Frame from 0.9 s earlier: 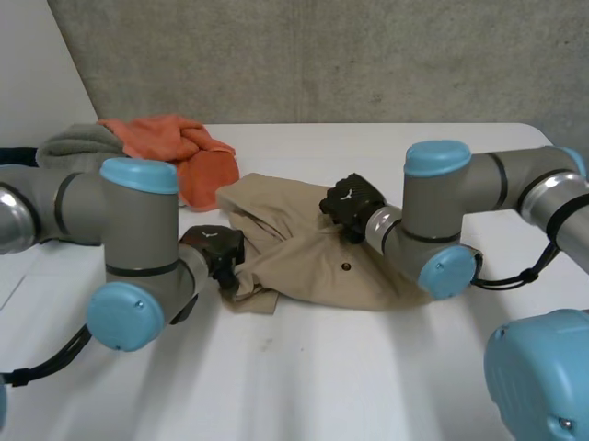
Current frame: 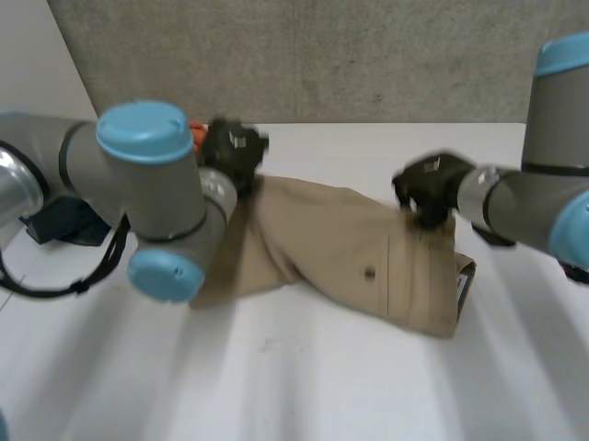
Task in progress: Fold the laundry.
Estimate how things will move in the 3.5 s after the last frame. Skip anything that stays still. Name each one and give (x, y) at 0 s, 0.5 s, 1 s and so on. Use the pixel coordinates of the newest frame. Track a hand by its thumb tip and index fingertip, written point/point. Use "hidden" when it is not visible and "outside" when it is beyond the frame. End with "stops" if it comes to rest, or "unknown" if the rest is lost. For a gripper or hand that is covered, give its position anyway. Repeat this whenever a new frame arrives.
tan shorts: (326, 249) (334, 264) (341, 279) (340, 284) (340, 281) (340, 276) stops
left gloved robot hand: (250, 193)/(260, 167) (244, 267)/(267, 232) (237, 341)/(273, 297) (238, 332)/(279, 280) (259, 223)/(291, 179) (264, 236)/(298, 204) (259, 242)/(281, 217) (230, 275)/(257, 231)
right gloved robot hand: (423, 225)/(404, 206) (445, 283)/(425, 268) (467, 342)/(446, 330) (474, 352)/(444, 332) (458, 325)/(431, 302) (464, 313)/(439, 289) (462, 314)/(436, 288) (460, 311)/(435, 285)

